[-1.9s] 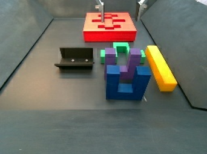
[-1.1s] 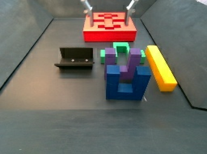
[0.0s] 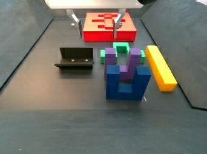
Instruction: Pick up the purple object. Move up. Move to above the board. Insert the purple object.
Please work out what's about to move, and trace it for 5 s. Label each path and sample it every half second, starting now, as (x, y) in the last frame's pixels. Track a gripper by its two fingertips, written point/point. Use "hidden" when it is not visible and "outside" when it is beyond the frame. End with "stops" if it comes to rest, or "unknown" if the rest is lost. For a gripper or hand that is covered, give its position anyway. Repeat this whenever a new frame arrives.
purple U-shaped block: (122, 64) (122, 64) (122, 64) (122, 64) (122, 64) (122, 64) (122, 63) (123, 63) (122, 62) (121, 60) (124, 51)
gripper: (80, 36)/(112, 36) (84, 43)/(114, 43) (96, 47)/(125, 46) (92, 54)/(122, 53) (93, 56)/(121, 55) (94, 59)/(123, 58) (95, 58)/(122, 57) (102, 56)/(114, 56) (102, 55)/(115, 54) (100, 54)/(113, 54) (102, 47)/(116, 47)

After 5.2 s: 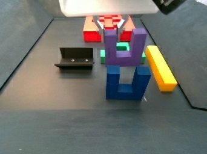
purple U-shaped block: (125, 48) (131, 6) (128, 1) hidden hidden hidden hidden (106, 0) (107, 3) (108, 5) (108, 7)
gripper: (101, 39)/(116, 39) outside outside outside outside outside outside outside outside outside outside

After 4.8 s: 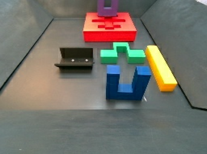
purple U-shaped block: (108, 7) (108, 7) (107, 7) (107, 7) (109, 7) (111, 7) (109, 5) (107, 4) (106, 3) (105, 4) (104, 5)

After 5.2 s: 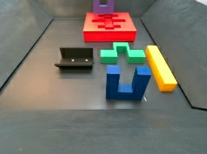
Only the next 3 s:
purple U-shaped block: (103, 5) (105, 4) (104, 4) (107, 6) (108, 7) (108, 11) (108, 14)
gripper: outside outside outside outside outside (98, 3)/(105, 3) (97, 9)/(104, 9)

